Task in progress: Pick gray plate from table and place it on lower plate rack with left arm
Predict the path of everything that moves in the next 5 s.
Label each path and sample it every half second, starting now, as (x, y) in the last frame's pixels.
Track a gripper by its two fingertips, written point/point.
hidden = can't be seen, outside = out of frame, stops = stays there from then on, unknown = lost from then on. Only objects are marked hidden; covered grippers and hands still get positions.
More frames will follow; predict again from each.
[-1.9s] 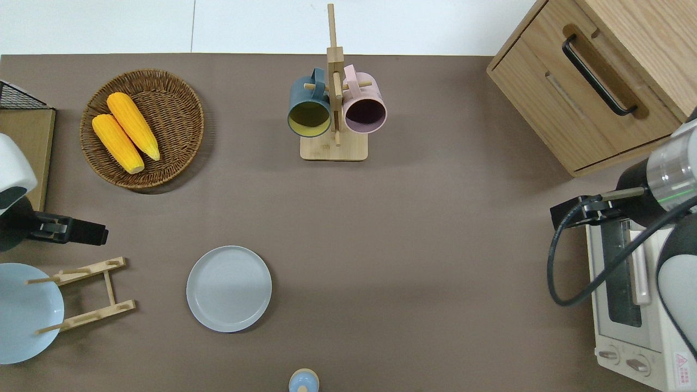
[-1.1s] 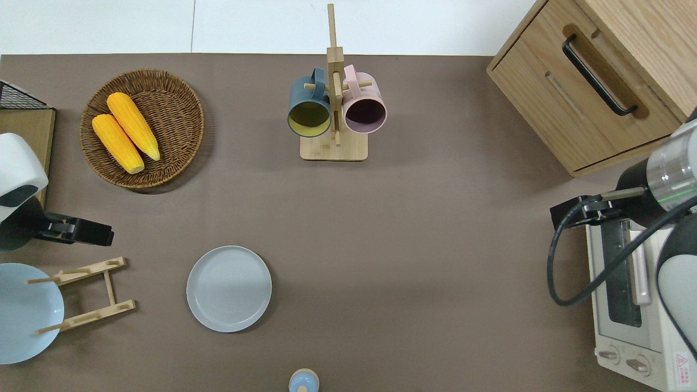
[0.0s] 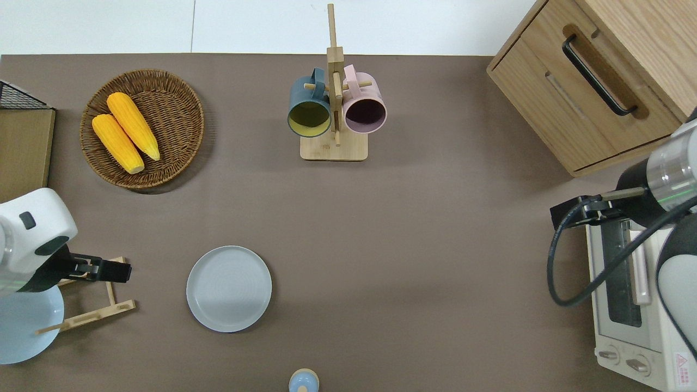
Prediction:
gray plate: (229, 289) (229, 289) (229, 289) (229, 289) (229, 289) (229, 289) (229, 289) (229, 289) (231, 288) (228, 286) (210, 285)
robot's left gripper: (127, 274)/(74, 268) (135, 287)/(84, 283) (147, 285)/(98, 289) (170, 285)/(124, 290) (194, 289)/(151, 293) (203, 288)/(162, 289) (208, 291)/(168, 293) (207, 292)/(180, 293) (196, 292)/(193, 292) (191, 287)/(189, 287) (167, 275)/(165, 275)

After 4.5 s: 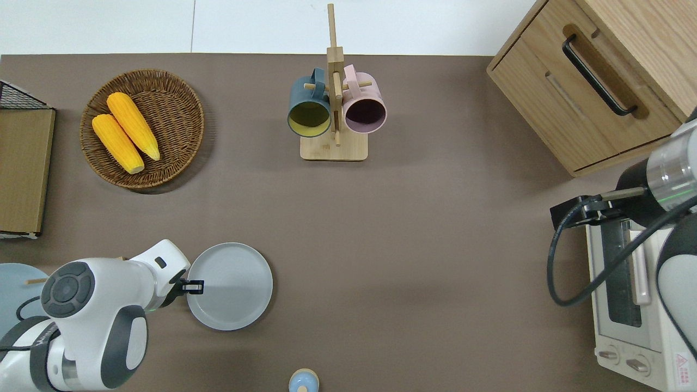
gray plate: (229, 286) (211, 285) (193, 285) (156, 288) (106, 297) (59, 303) (36, 306) (51, 307) (67, 306) (71, 303) (76, 300)
robot's left gripper: (192, 288)/(190, 288) (169, 275)/(167, 275) (142, 281)/(140, 281) (107, 288)/(105, 288) (43, 296)/(40, 296) outside outside outside (28, 302)/(25, 302) (39, 299)/(23, 300) (55, 298)/(12, 300)

